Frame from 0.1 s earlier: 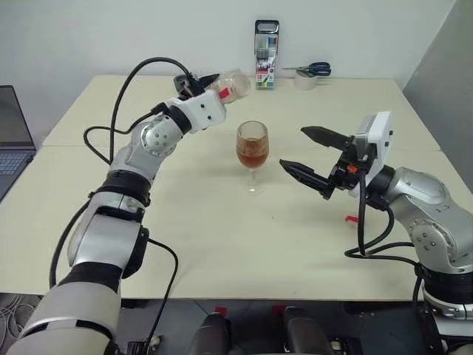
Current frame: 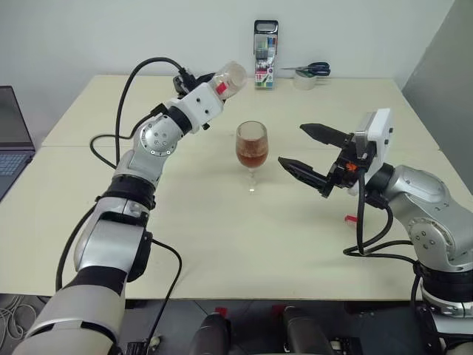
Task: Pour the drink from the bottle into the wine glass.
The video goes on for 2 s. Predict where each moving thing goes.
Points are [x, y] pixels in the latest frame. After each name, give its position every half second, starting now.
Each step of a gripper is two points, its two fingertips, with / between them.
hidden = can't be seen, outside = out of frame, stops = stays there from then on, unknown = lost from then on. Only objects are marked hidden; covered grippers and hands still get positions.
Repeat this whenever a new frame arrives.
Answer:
clear plastic bottle with red stripe: [221, 86] [199, 114] [177, 143] [164, 160] [164, 160]
left gripper: [215, 73]/[224, 98] [191, 108]/[209, 124] [168, 143]/[194, 149] [150, 169]/[185, 169] [146, 183]/[184, 184]
right gripper: [299, 126]/[278, 158] [280, 141]/[261, 174] [260, 155]/[245, 191] [253, 167]/[239, 202] [273, 177]/[256, 206]

